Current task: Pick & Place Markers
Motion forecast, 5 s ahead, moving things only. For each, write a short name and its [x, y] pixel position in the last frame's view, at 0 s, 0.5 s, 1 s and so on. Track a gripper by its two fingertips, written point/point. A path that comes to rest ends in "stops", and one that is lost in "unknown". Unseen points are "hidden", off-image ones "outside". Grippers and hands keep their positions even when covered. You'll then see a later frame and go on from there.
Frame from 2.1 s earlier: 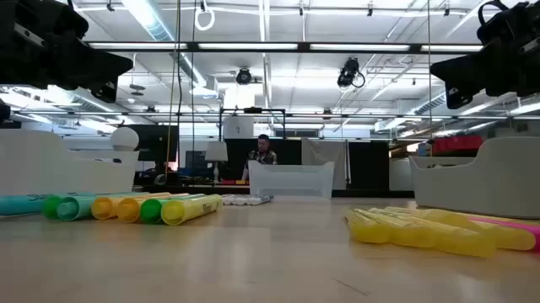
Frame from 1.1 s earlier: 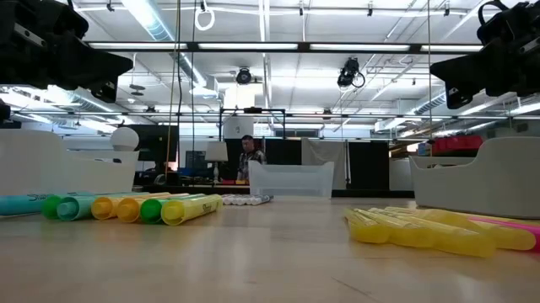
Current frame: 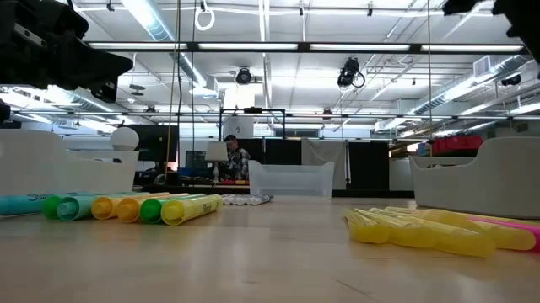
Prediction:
yellow highlighter: [468, 225] [468, 225] [468, 225] [468, 225] [468, 225] [468, 225] [464, 223] [456, 220] [453, 205] [446, 143] [449, 73]
pink highlighter: [494, 230] [494, 230] [494, 230] [494, 230] [494, 230] [494, 230] [489, 228] [481, 223] stops
robot's right gripper: outside outside outside [389, 8]/[393, 15] [498, 140]/[517, 158] [468, 184]/[482, 191] [474, 227]/[484, 227] [477, 231]/[482, 230] [482, 225]/[487, 225] [443, 132]/[448, 133] [495, 85]/[500, 85]

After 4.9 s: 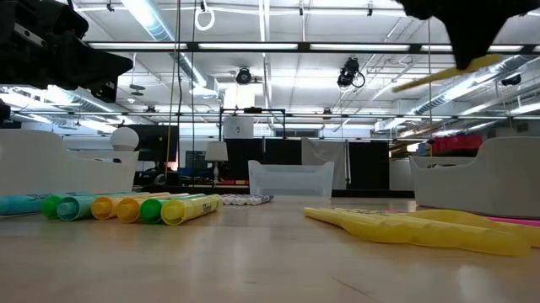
gray marker: [262, 199] [262, 199] [262, 199] [262, 199] [262, 199] [262, 199] [262, 199] [262, 199] [263, 199] [263, 199] [279, 200]
gray marker: [255, 199] [255, 199] [255, 199] [255, 199] [255, 199] [255, 199] [255, 199] [255, 199] [255, 199] [256, 199] [272, 200]
robot's left gripper: [133, 65]/[132, 65] [133, 65]/[132, 65] [132, 65]/[132, 65] [137, 57]/[136, 57] [139, 16]/[139, 16] [192, 41]/[192, 41] [225, 117]/[228, 116] [216, 181]/[229, 179] [216, 194]/[225, 193] [214, 202]/[223, 202] [215, 203]/[218, 203]
robot's right gripper: [467, 72]/[472, 73] [527, 157]/[533, 157] [490, 199]/[501, 200] [431, 125]/[449, 130] [325, 53]/[331, 58] [309, 25]/[310, 40] [328, 33]/[327, 44] [334, 46]/[335, 55] [335, 48]/[335, 57] stops

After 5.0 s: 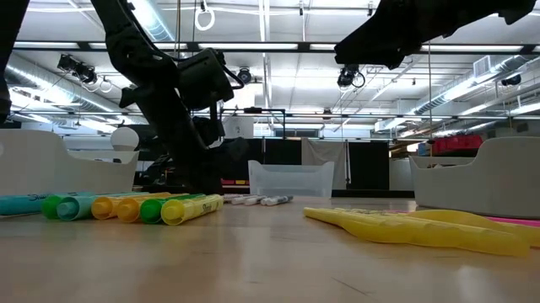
gray marker with red cap: [213, 199] [209, 174] [201, 68] [118, 59] [59, 108] hidden hidden hidden hidden hidden hidden
gray marker: [279, 200] [305, 201] [329, 202] [351, 203] [309, 202] [277, 202] [268, 201] stops
gray marker: [272, 200] [296, 201] [319, 202] [339, 203] [297, 202] [269, 202] [260, 201] stops
gray marker: [256, 200] [273, 200] [288, 200] [302, 201] [285, 202] [262, 202] [252, 201] stops
gray marker: [245, 199] [256, 200] [267, 200] [276, 200] [273, 201] [253, 201] [241, 200] [238, 200] [239, 200] [245, 200] [245, 200]
gray marker with dark red cap: [230, 199] [230, 199] [234, 199] [234, 199] [234, 199] [230, 199] [222, 199] stops
robot's left gripper: [215, 203]/[218, 203] [218, 172]/[221, 172] [211, 66]/[213, 64] [129, 66]/[130, 63] [59, 125]/[65, 125] [66, 116]/[83, 116] [193, 69]/[203, 55] [46, 87]/[43, 65] outside outside outside/[29, 211]
robot's right gripper: [336, 51]/[336, 60] [340, 68]/[341, 77] [347, 160]/[347, 161] [364, 208]/[364, 208] [338, 197]/[338, 197] [326, 170]/[326, 170] [326, 70]/[326, 70] [323, 71]/[323, 71] [330, 79]/[330, 79] stops

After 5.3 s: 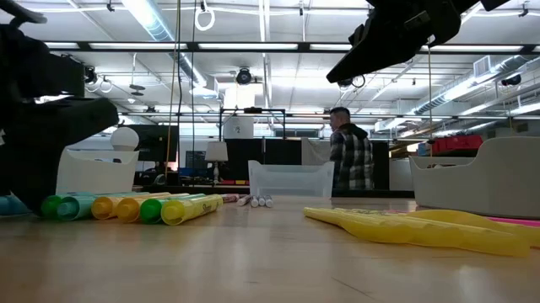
teal highlighter: [35, 204] [32, 205] [46, 132] [200, 71] [354, 10] [341, 34] [328, 57] [315, 87] [302, 125] [289, 162] [289, 173]
robot's left gripper: [0, 210]/[41, 214] outside/[7, 217] outside/[9, 124] [239, 54]/[248, 51] [350, 17]/[359, 13] [350, 20]/[363, 14] [251, 94]/[279, 95] [205, 129]/[223, 131] [205, 120]/[219, 121] [206, 120]/[220, 121] [202, 127]/[216, 128]
robot's right gripper: [331, 80]/[330, 80] [331, 80]/[330, 80] [333, 75]/[333, 75] [333, 61]/[331, 63] outside/[353, 20] outside/[361, 1] [336, 54]/[336, 57] [291, 92]/[292, 92] [289, 157]/[289, 155] [292, 178]/[293, 175] [290, 174]/[292, 171]

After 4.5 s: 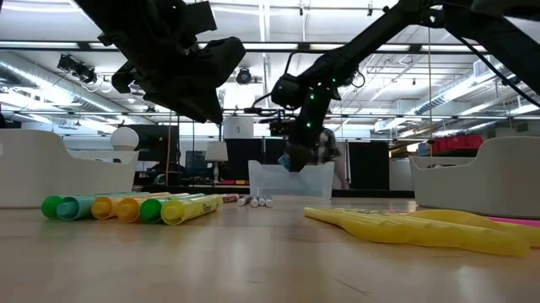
teal highlighter: [289, 162] [289, 173] [290, 183] [291, 191] stops
robot's left gripper: [206, 120]/[220, 121] [202, 127]/[216, 128] [202, 128]/[216, 129] [204, 116]/[218, 116] [239, 97]/[254, 93] [260, 105]/[273, 106] [269, 112]/[282, 112] [273, 109]/[287, 108] stops
robot's right gripper: [292, 178]/[293, 175] [290, 174]/[292, 171] [286, 125]/[288, 124] [343, 64]/[341, 67] [465, 68]/[463, 69] [458, 99]/[437, 116] [457, 168]/[423, 172] [465, 194]/[433, 192] [466, 211]/[436, 207] [457, 220]/[426, 214] [455, 227]/[434, 221]

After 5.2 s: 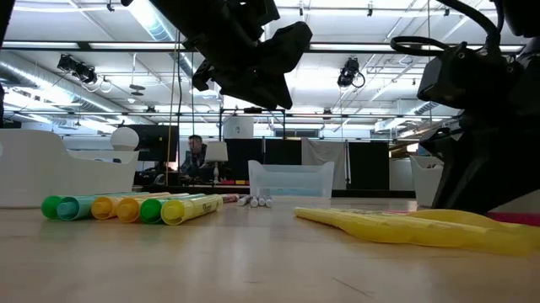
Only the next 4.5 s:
pink highlighter: [477, 220] [465, 201] [458, 128] [492, 104] [499, 135] [489, 151] hidden hidden hidden hidden
yellow highlighter: [353, 225] [339, 225] stops
robot's left gripper: [275, 107]/[289, 106] [275, 107]/[289, 106] [275, 107]/[289, 106] [275, 106]/[289, 105] [275, 106]/[289, 105] [275, 106]/[289, 105] [275, 106]/[289, 105] [276, 106]/[290, 105] [288, 97]/[300, 97] [203, 31]/[208, 20]
robot's right gripper: [446, 227]/[438, 224] [436, 200]/[435, 200] [415, 109]/[415, 110] [481, 114]/[481, 115] [485, 139]/[486, 139] [460, 164]/[462, 164] [461, 187]/[464, 186] [451, 179]/[464, 178] [410, 79]/[413, 97] [377, 36]/[367, 56]

